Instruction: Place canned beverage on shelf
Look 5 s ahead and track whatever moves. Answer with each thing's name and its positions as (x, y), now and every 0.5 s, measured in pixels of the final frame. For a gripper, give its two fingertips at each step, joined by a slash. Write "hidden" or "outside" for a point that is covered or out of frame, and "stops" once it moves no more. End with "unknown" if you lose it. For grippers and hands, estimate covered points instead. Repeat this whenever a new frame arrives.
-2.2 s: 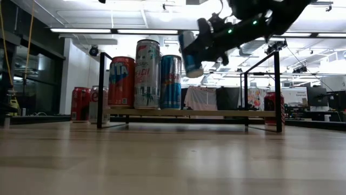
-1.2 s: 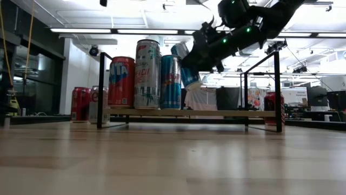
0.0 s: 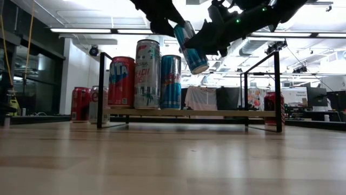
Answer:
blue and silver Red Bull can: (191, 48) (191, 47) (191, 47) (187, 50) (183, 55) (171, 60) (169, 61) (169, 64) (171, 67) (172, 71) (174, 68)
robot's left gripper: (179, 37)/(183, 25) (187, 44)/(191, 32) (188, 40)/(189, 34) (186, 42)/(188, 37) (179, 47)/(182, 43) (169, 50)/(172, 46) (169, 53)/(172, 49) (166, 55)/(170, 50) (168, 64)/(173, 60) (171, 66)/(176, 62) (172, 66)/(176, 61)
robot's right gripper: (185, 46)/(189, 53) (184, 45)/(188, 51) (184, 45)/(188, 51) (184, 44)/(190, 52) (191, 45)/(197, 51) (212, 39)/(220, 47) (219, 33)/(227, 44) stops

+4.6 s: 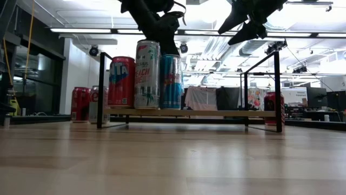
blue and silver Red Bull can: (172, 72) (174, 67) (176, 63) (177, 65) (176, 71) (176, 77) (176, 83) (176, 86) stops
robot's left gripper: (172, 66)/(177, 61) (172, 66)/(176, 61) (177, 57)/(181, 52) (178, 62)/(183, 58) (177, 67)/(181, 63) (177, 73)/(181, 69) (177, 76)/(181, 72) (176, 78)/(181, 75) (176, 78)/(181, 75) (175, 77)/(183, 73) (179, 55)/(185, 47)
robot's right gripper: (219, 34)/(228, 44) (219, 34)/(228, 44) (219, 34)/(228, 44) (217, 35)/(227, 46) (214, 38)/(224, 48) (213, 37)/(224, 47) (213, 37)/(224, 47) (213, 37)/(223, 47) (213, 37)/(223, 47) (213, 37)/(223, 47) (211, 34)/(221, 44)

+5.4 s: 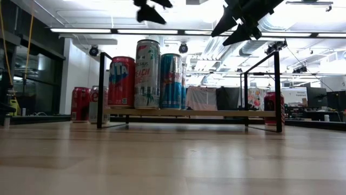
robot's left gripper: (166, 25)/(171, 11) (121, 25)/(122, 9) (93, 40)/(96, 31) (94, 38)/(94, 37) (109, 49)/(109, 49) (116, 65)/(116, 65) (121, 74)/(121, 74) (122, 76)/(122, 76) (121, 61)/(121, 61) (109, 18)/(109, 18) (106, 23)/(106, 23)
robot's right gripper: (212, 37)/(222, 45) (210, 44)/(215, 48) (204, 59)/(204, 59) (214, 52)/(214, 52) (216, 53)/(216, 53) (220, 57)/(220, 57) (219, 57)/(219, 57) (219, 57)/(219, 57) (218, 56)/(218, 56) (205, 62)/(205, 62) (192, 81)/(192, 81)

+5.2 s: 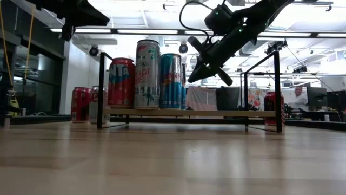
robot's left gripper: (108, 24)/(108, 24) (108, 24)/(108, 24) (108, 24)/(108, 24) (108, 24)/(108, 24) (105, 11)/(105, 11) outside outside outside stops
robot's right gripper: (188, 82)/(188, 82) (186, 79)/(186, 79) (181, 75)/(181, 75) (179, 73)/(179, 73) (191, 62)/(191, 62) (202, 10)/(202, 10) outside outside outside/(202, 12) outside/(209, 17) outside

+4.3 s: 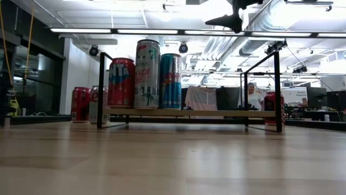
blue and silver Red Bull can: hidden hidden hidden hidden hidden hidden hidden hidden (262, 12) (225, 44) (225, 63)
robot's right gripper: outside/(205, 23) outside/(269, 14) outside outside outside outside outside outside outside (219, 38)/(225, 45) (235, 63)/(238, 67)

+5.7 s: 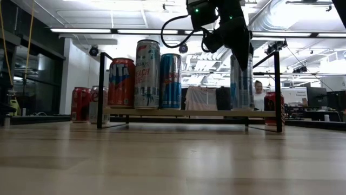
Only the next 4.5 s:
blue and silver Red Bull can: (242, 82) (242, 82) (242, 82) (242, 82) (242, 82) (241, 82) (241, 82) (227, 72) (208, 80) (208, 83)
robot's right gripper: (245, 70)/(249, 75) (241, 55)/(248, 63) (233, 37)/(256, 43) (227, 52)/(255, 52) (224, 65)/(253, 62) (227, 71)/(253, 67) (232, 70)/(249, 67) (220, 59)/(226, 60) (205, 67)/(204, 70) (207, 71)/(203, 74)

